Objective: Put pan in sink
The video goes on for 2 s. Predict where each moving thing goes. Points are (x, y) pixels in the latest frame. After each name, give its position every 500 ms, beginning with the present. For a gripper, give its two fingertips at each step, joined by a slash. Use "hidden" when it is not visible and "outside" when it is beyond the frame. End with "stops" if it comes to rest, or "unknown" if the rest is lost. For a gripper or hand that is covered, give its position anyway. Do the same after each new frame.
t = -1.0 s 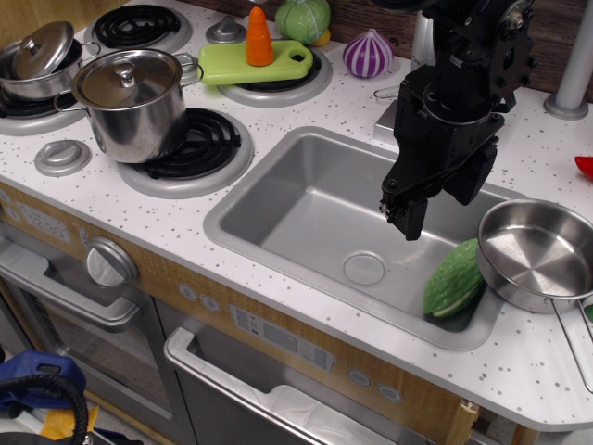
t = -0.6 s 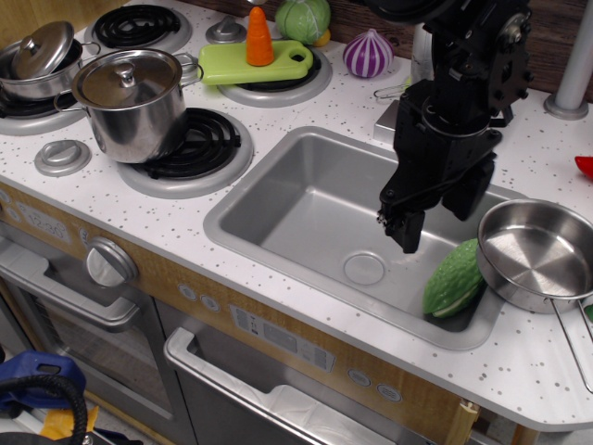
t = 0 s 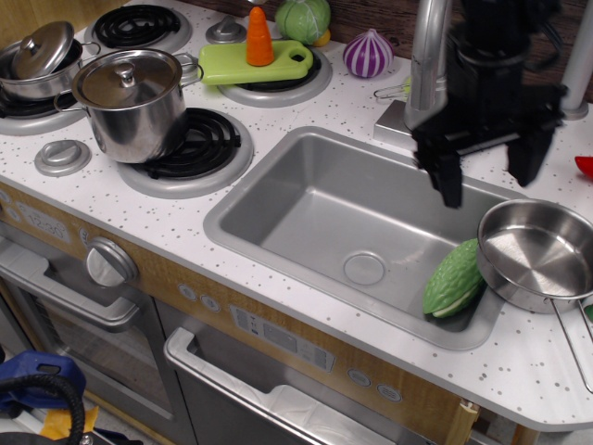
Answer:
silver pan with wire handle: (540, 260) (540, 260) (540, 260) (507, 244) (404, 195)
black robot gripper: (453, 207)/(524, 185) (448, 248)/(517, 232) (456, 280)/(502, 270) (435, 261)/(455, 252) (340, 204)/(359, 198)

